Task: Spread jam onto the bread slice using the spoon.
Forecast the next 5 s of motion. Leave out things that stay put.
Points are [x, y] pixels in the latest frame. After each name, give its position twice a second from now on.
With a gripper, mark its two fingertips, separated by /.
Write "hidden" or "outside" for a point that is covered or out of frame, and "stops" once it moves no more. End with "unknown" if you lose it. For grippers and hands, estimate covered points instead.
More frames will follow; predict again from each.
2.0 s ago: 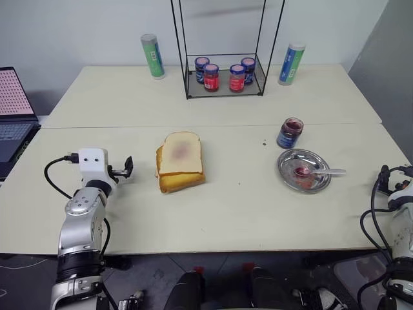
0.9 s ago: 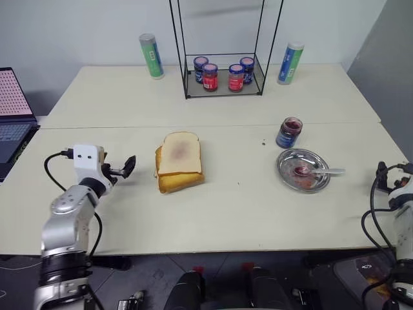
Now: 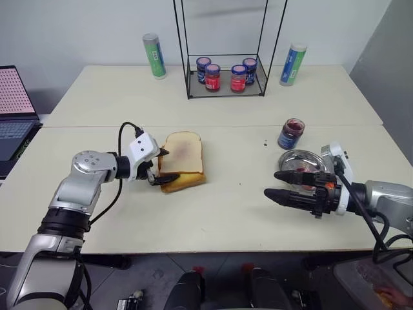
white bread slice: [181, 154] [183, 152] [203, 132] [232, 136] [244, 174] [246, 181] stops
metal spoon: [318, 172] [318, 172] [318, 172] [318, 172] [318, 172] [318, 172] [318, 172] [318, 172] [319, 169] [323, 156] [317, 116]
left gripper: [180, 176]/[170, 152] [177, 169]/[172, 154] [191, 134]/[186, 126] [219, 142]/[216, 135] [233, 181]/[233, 174] [223, 191]/[223, 165] [245, 180]/[236, 150] [253, 173]/[241, 144] [256, 171]/[243, 142] [253, 166]/[239, 138] [247, 146]/[229, 123]
right gripper: [264, 192]/[274, 174] [261, 191]/[272, 174] [269, 185]/[281, 169] [280, 181]/[294, 168] [291, 178]/[308, 168] [334, 173]/[338, 168] [341, 168]/[342, 161] [334, 171]/[333, 157] [334, 168]/[335, 159] [342, 150]/[341, 141] [335, 107]/[336, 95]

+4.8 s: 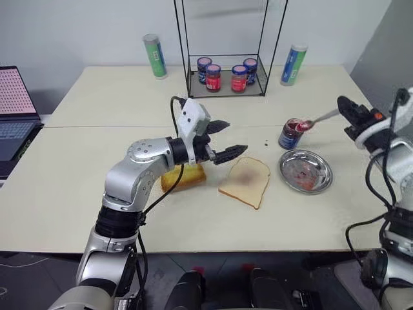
metal spoon: [319, 118] [314, 112] [309, 115] [309, 116] [309, 117] [310, 115] [313, 115] [314, 108] [303, 105] [277, 139] [262, 164]
left gripper: [248, 147]/[230, 124] [247, 145]/[227, 123] [247, 148]/[228, 125] [247, 148]/[228, 124] [247, 147]/[227, 124] [247, 147]/[227, 124] [247, 148]/[228, 126] [246, 150]/[228, 126] [236, 158]/[220, 133] [225, 179]/[209, 154] [216, 194]/[199, 170]
right gripper: [339, 110]/[340, 98] [329, 103]/[329, 91] [320, 105]/[319, 94] [320, 107]/[319, 97] [321, 109]/[320, 99] [324, 108]/[324, 97] [328, 108]/[328, 97] [334, 101]/[334, 90] [326, 98]/[327, 86] [292, 131]/[291, 119] [271, 155]/[268, 143]

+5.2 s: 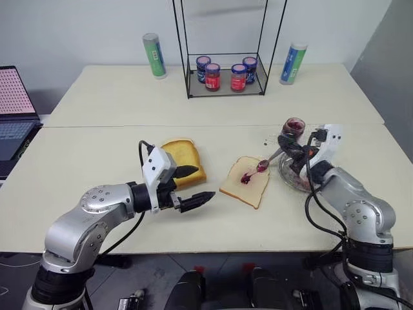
metal spoon: [273, 157] [264, 157] [268, 165] [264, 158] [268, 163] [267, 170] [258, 164] [274, 169] [288, 146] [314, 150] [312, 160]
left gripper: [216, 192]/[199, 169] [216, 190]/[199, 166] [216, 189]/[200, 165] [217, 188]/[201, 164] [217, 187]/[201, 164] [218, 187]/[202, 164] [219, 188]/[203, 164] [219, 189]/[204, 164] [226, 187]/[213, 160] [251, 191]/[242, 161] [253, 192]/[244, 162]
right gripper: [282, 149]/[280, 137] [279, 148]/[277, 138] [284, 156]/[282, 147] [280, 149]/[279, 139] [283, 155]/[280, 146] [279, 163]/[277, 153] [272, 157]/[268, 147] [286, 162]/[283, 152] [307, 137]/[305, 125] [335, 141]/[333, 131] [331, 153]/[329, 142]

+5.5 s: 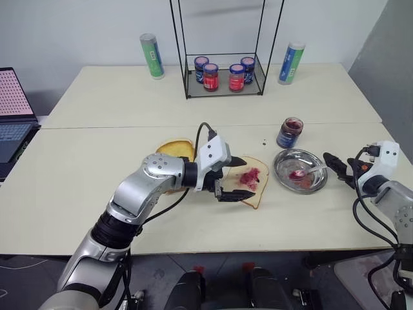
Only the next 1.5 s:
left gripper: [256, 194]/[247, 163] [254, 194]/[245, 163] [252, 192]/[244, 161] [198, 160]/[185, 136]
right gripper: [327, 165]/[325, 154] [327, 150]/[356, 147] [327, 147]/[360, 134] [340, 158]/[367, 146]

